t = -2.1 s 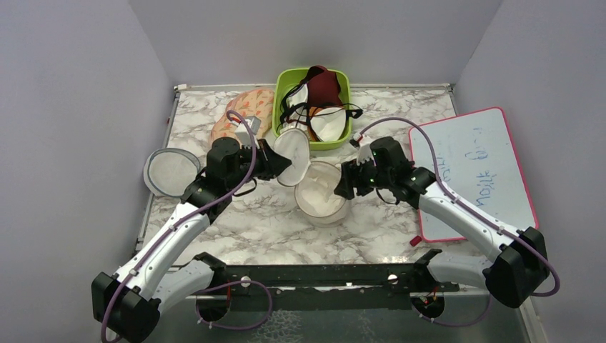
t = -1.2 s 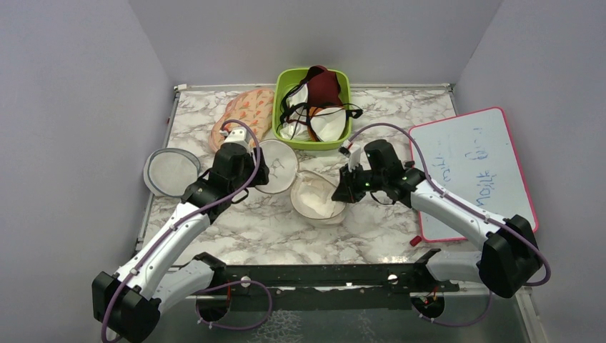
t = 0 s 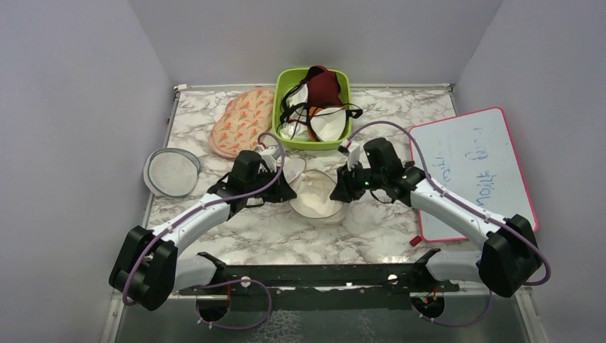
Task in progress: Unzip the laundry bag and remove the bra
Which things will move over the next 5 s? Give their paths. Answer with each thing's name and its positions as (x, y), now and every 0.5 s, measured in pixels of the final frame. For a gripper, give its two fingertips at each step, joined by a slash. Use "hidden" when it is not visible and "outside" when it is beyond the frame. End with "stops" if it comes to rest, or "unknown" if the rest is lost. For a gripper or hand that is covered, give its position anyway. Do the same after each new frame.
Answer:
white bra: (316, 197) (316, 200) (316, 201) (316, 201) (314, 201) (311, 200) (307, 195) (306, 176) (321, 152) (304, 126) (295, 115)
red bra with black straps: hidden hidden hidden hidden hidden hidden (317, 202) (312, 205) (307, 203) stops
robot's left gripper: (295, 194)/(297, 194) (296, 193)/(297, 194) (296, 193)/(298, 194) (296, 193)/(298, 194) (296, 193)/(298, 194) (295, 195)/(297, 195) (295, 195)/(296, 196) (294, 194)/(296, 195) (286, 192)/(288, 192) (281, 190)/(283, 191) (281, 188)/(283, 189)
robot's right gripper: (330, 196)/(335, 192) (312, 176)/(319, 165) (302, 189)/(308, 180) (302, 195)/(308, 188) (303, 197)/(304, 196) (306, 195)/(307, 195) (296, 182)/(296, 181) (308, 161)/(308, 160) (330, 122)/(331, 121) (297, 107)/(299, 106) (294, 93)/(295, 93)

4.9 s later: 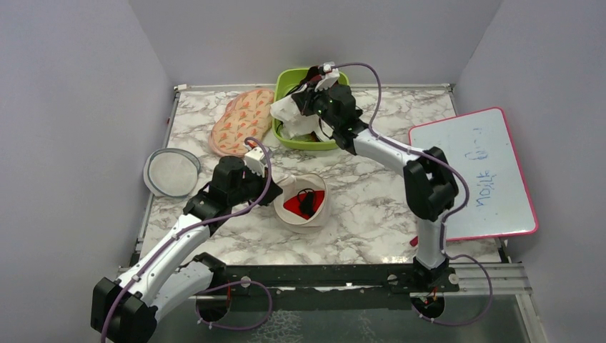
red bra with black straps: (304, 203) (304, 203) (304, 203) (304, 203) (304, 204) (306, 204) (305, 202) (306, 197) (308, 191) (306, 185) (303, 191)
robot's right gripper: (293, 95)/(294, 95) (295, 101)/(296, 101) (305, 113)/(320, 108) (300, 171)/(308, 164) (298, 208)/(307, 200) (305, 218)/(322, 204) (307, 208)/(310, 206) (306, 198)/(308, 196) (306, 192)/(308, 191) (304, 178)/(306, 177) (295, 196)/(297, 194)

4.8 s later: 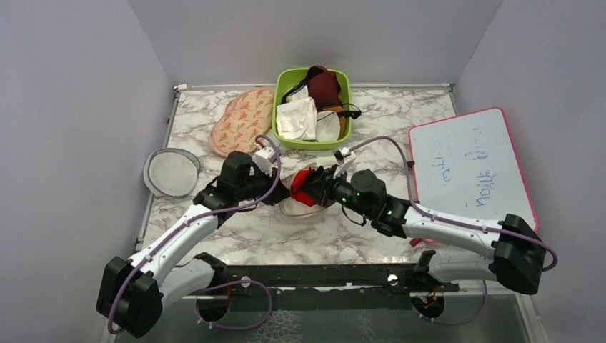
white mesh laundry bag: (303, 192) (302, 204) stops
red bra with black straps: (306, 187) (297, 199) (297, 177) (307, 157) (316, 152) (319, 136) (299, 124) (290, 120) (295, 125) (302, 128) (305, 129)
robot's left gripper: (290, 191)/(291, 192) (287, 191)/(288, 192) (288, 190)/(290, 191) (290, 189)/(291, 190) (288, 189)/(290, 190) (269, 179)/(288, 188) (260, 176)/(281, 184) (254, 173)/(277, 180) (249, 172)/(273, 178) (243, 171)/(267, 175) (243, 170)/(268, 175)
robot's right gripper: (301, 186)/(303, 185) (291, 204)/(292, 203) (289, 174)/(291, 173) (306, 160)/(309, 158) (316, 152)/(318, 151) (324, 137)/(326, 136) (297, 116)/(300, 115) (291, 118)/(293, 117) (293, 127)/(301, 124) (302, 135)/(318, 126) (303, 134)/(320, 125)

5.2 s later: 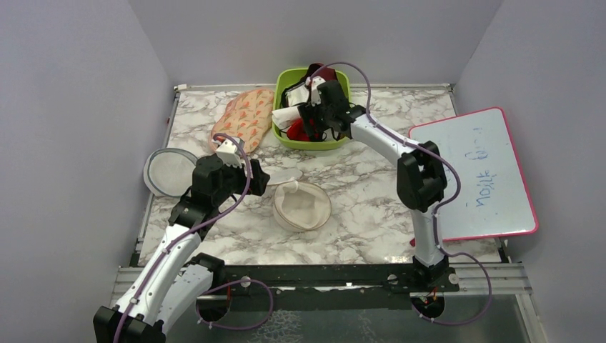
white mesh laundry bag: (299, 202) (299, 202) (299, 202) (299, 202) (301, 202) (298, 199) (295, 194) (294, 190) (297, 197) (309, 197) (309, 195)
robot's left gripper: (244, 170)/(269, 175) (246, 173)/(271, 177) (250, 191)/(267, 178) (258, 195)/(267, 176) (264, 180)/(267, 170) (269, 169)/(269, 167) (264, 158)/(265, 158) (275, 161)/(277, 163) (285, 171)/(286, 173) (296, 182)/(296, 185) (301, 187)/(301, 189)
robot's right gripper: (305, 129)/(323, 120) (312, 145)/(330, 135) (335, 162)/(353, 150) (351, 173)/(369, 158) (354, 174)/(372, 159) (353, 173)/(372, 160) (347, 177)/(365, 164) (320, 210)/(328, 207) (319, 198)/(319, 198) (330, 182)/(331, 182) (336, 174)/(349, 169)

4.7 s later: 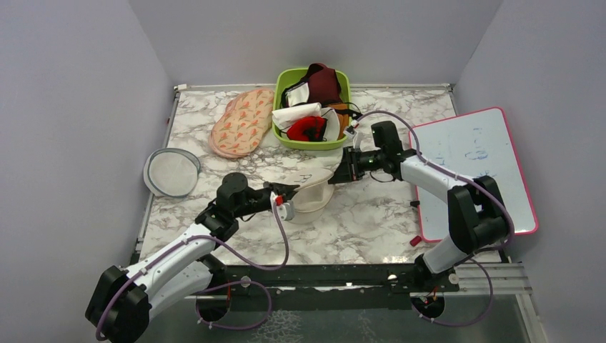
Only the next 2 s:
robot's left gripper: (300, 185)/(300, 187) (302, 191)/(302, 193) (304, 201)/(303, 208) (303, 190)/(305, 224) (250, 114)/(283, 127)
robot's right gripper: (329, 181)/(331, 181) (348, 162)/(365, 156) (359, 157)/(378, 149) (360, 158)/(381, 149) (367, 154)/(392, 143)

